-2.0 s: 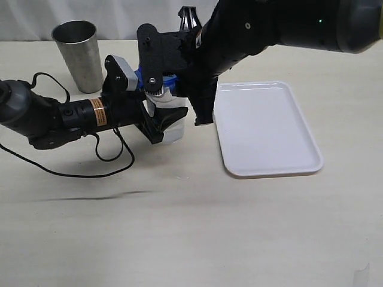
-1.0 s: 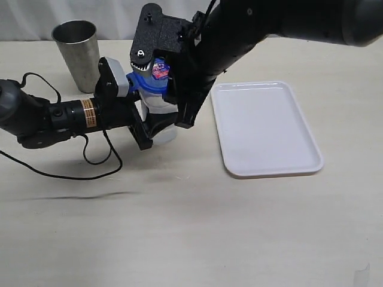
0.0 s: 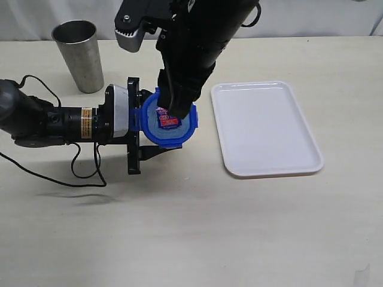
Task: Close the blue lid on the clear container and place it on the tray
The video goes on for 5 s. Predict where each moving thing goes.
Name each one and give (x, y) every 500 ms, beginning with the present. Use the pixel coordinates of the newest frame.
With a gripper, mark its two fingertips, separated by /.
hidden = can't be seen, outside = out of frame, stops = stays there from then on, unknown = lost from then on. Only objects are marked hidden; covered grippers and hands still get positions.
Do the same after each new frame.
clear container with blue lid: (166, 122) (168, 129) (168, 128) (164, 108) (163, 108) (162, 108) (161, 108) (160, 108) (160, 108) stops
robot's left gripper: (182, 107)/(183, 145) (182, 110)/(182, 149) (180, 106)/(183, 145) (175, 97)/(184, 128) (174, 95)/(184, 126) (173, 99)/(181, 129) (170, 103)/(178, 132) (168, 102)/(178, 131) stops
robot's right gripper: (162, 108)/(167, 84) (165, 122)/(169, 99) (171, 116)/(175, 97) (141, 49)/(150, 42) (179, 78)/(181, 76) (193, 88)/(195, 86) (205, 100)/(207, 99) (191, 73)/(208, 67) (144, 83)/(168, 75) (145, 85)/(168, 77) (151, 92)/(171, 84)

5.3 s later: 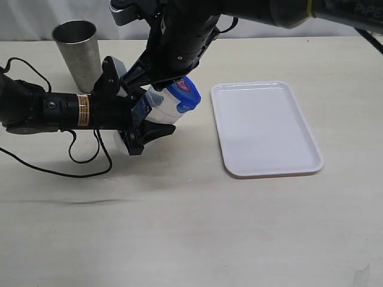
robot's right gripper: (152, 94)/(168, 84) (151, 88)/(167, 76) (152, 42)/(159, 37) outside (338, 67)/(341, 63) (376, 59)/(380, 55) (377, 59)/(380, 55) (357, 115)/(360, 112) outside outside outside

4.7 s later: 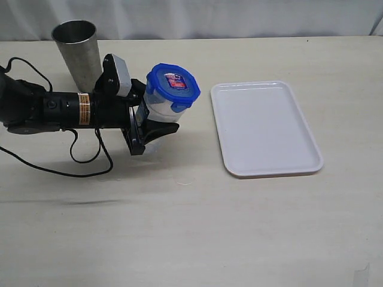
clear container with blue lid: (162, 108) (162, 108) (162, 108) (186, 99) (196, 87) (188, 80) (175, 75) (199, 87) (242, 97) (284, 79) (279, 94)
robot's left gripper: (168, 98)/(178, 127) (168, 98)/(178, 127) (168, 98)/(178, 127) (184, 90)/(197, 120) (204, 71)/(206, 105) (196, 78)/(180, 108) (190, 68)/(164, 91) (208, 74)/(188, 102) (255, 91)/(248, 128) (285, 63)/(309, 92) (280, 82)/(303, 107)

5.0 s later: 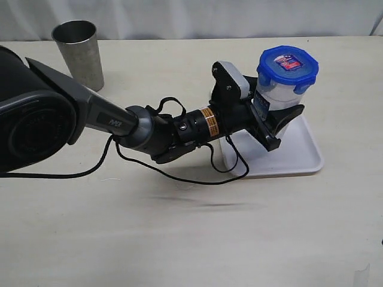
clear container with blue lid: (279, 94) (274, 108) (274, 108) (272, 107) (262, 103) (258, 101) (255, 100) (252, 97) (248, 94) (245, 90) (244, 89)
robot's left gripper: (280, 82)/(303, 107) (274, 97)/(296, 121) (274, 97)/(296, 121) (270, 97)/(296, 123) (255, 97)/(280, 124) (248, 100)/(269, 129) (244, 102)/(262, 133) (240, 99)/(255, 132) (234, 101)/(250, 132) (214, 86)/(232, 117) (199, 86)/(214, 115)

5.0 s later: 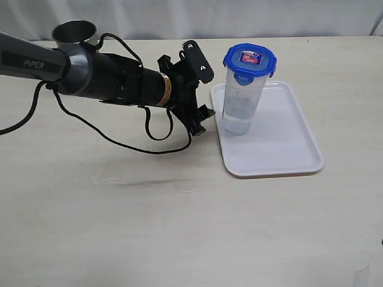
robot's left gripper: (199, 86)/(214, 115) (197, 68)/(197, 68) (176, 24)/(176, 24) (58, 14)/(59, 14) outside outside outside outside outside outside outside

